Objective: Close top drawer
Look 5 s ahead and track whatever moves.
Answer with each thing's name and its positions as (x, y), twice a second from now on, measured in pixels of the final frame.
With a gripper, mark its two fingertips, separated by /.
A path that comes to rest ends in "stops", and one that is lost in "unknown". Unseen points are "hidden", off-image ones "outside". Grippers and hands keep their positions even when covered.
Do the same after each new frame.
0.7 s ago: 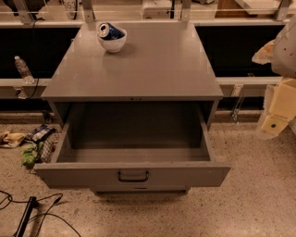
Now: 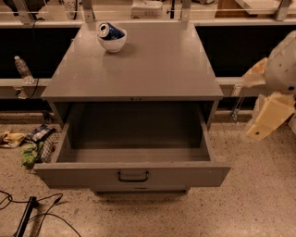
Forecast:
grey drawer with black handle: (134, 144) (134, 144) (134, 144) (134, 144) (134, 144) (134, 142) (134, 139) (134, 135) (135, 127) (135, 118) (135, 113)
robot gripper with yellow fingers: (242, 82)/(245, 138) (220, 119)/(222, 149) (198, 156)/(199, 160) (191, 168)/(192, 173) (184, 181)/(185, 186) (180, 176)/(181, 180) (176, 171)/(177, 175) (175, 164)/(175, 168) (177, 154)/(178, 158) (179, 143)/(179, 147) (180, 137)/(181, 141)

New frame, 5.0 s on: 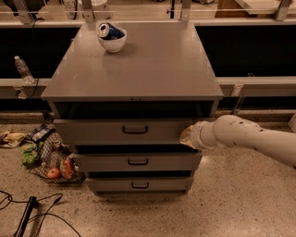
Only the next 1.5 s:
robot gripper with yellow fingers: (180, 137)/(181, 141) (183, 140)/(184, 144) (190, 144)/(190, 147) (205, 129)/(206, 132)

